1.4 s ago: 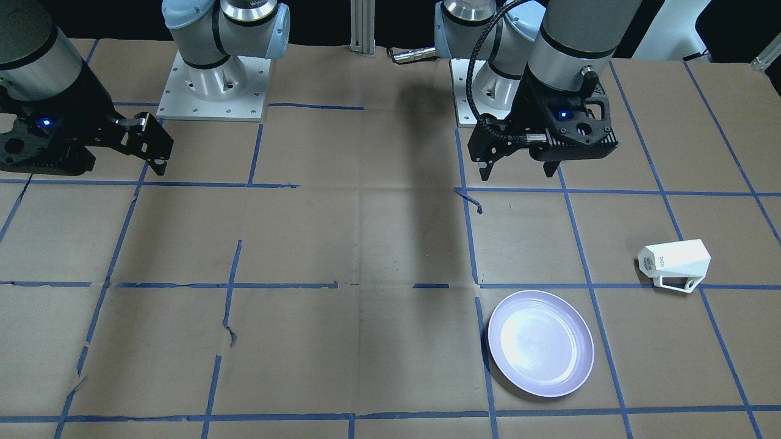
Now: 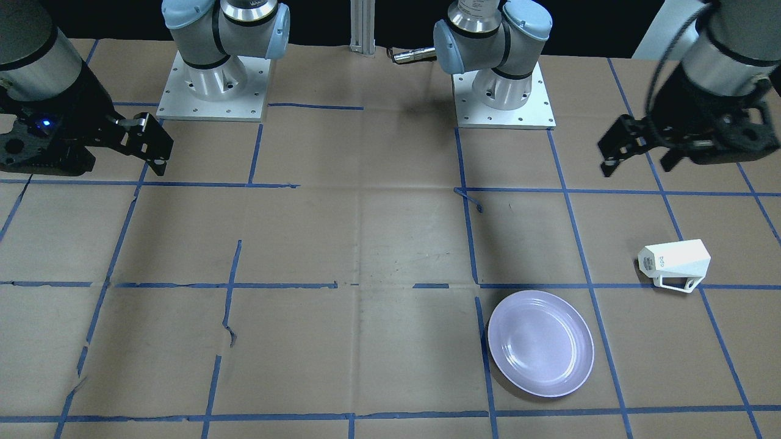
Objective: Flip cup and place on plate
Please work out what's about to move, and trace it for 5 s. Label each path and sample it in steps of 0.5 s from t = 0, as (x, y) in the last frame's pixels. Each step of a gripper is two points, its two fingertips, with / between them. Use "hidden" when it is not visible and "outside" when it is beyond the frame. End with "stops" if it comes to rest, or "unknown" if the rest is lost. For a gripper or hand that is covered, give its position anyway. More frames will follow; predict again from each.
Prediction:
white faceted cup: (675, 262) (675, 262) (675, 262) (675, 262) (675, 262) (675, 262) (675, 262) (675, 262) (675, 265) (682, 261) (709, 237)
robot's left gripper: (653, 168)/(598, 173) outside/(732, 167) outside outside (763, 222)/(754, 207) (719, 243)/(723, 224) (697, 254)/(707, 234) (685, 258)/(696, 238) (689, 269)/(698, 256) (689, 262)/(690, 261) (726, 236)/(727, 235)

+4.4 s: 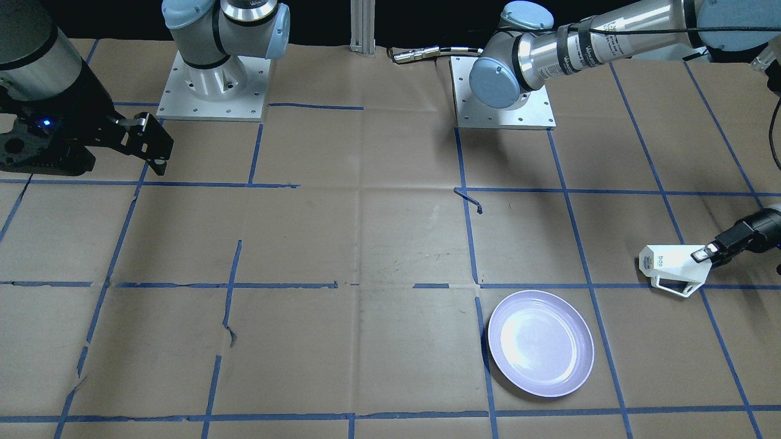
white faceted cup: (675, 267) (702, 244) (729, 220) (714, 226) (667, 254) (622, 281) (597, 297) (572, 313) (554, 323) (551, 321) (549, 319)
robot's left gripper: (687, 265)/(689, 261) (712, 247)/(714, 245) (755, 209)/(757, 207) (752, 225)/(753, 224) (693, 266)/(690, 266) (594, 279)/(590, 280) (559, 307)/(555, 307) (539, 326)/(536, 326) (533, 326)/(529, 327) (547, 320)/(517, 327) (567, 277)/(516, 286)

